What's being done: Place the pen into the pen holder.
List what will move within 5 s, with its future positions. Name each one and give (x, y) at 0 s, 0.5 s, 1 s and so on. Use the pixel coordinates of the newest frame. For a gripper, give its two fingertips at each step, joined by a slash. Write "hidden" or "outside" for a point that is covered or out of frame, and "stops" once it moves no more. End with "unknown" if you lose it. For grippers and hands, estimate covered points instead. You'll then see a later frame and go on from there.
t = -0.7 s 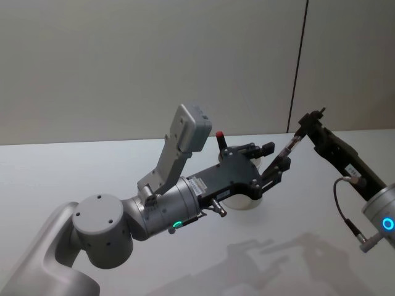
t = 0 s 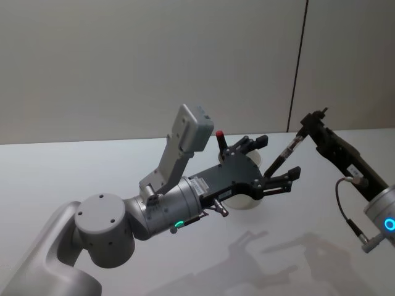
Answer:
black pen: (294, 144) (294, 143) (295, 142) (296, 141) (292, 132) (291, 125) (299, 119) (308, 114) (306, 114) (299, 114) (289, 114)
robot's right gripper: (306, 118)/(310, 120) (306, 118)/(310, 120) (307, 118)/(311, 120) (308, 114)/(312, 115) (304, 104)/(308, 105) (298, 99)/(302, 98) (306, 93)/(309, 92) (314, 88)/(318, 87) (309, 89)/(313, 87) (305, 91)/(308, 89) (296, 91)/(299, 89)

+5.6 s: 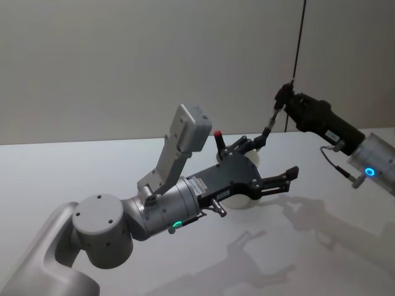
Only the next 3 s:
black pen: (275, 115) (267, 119) (262, 122) (258, 127) (254, 162) (252, 170) (252, 170)
robot's right gripper: (280, 94)/(283, 92) (272, 98)/(275, 96) (265, 100)/(268, 98) (259, 102)/(262, 100) (251, 103)/(262, 97) (249, 104)/(269, 92) (255, 102)/(277, 90)

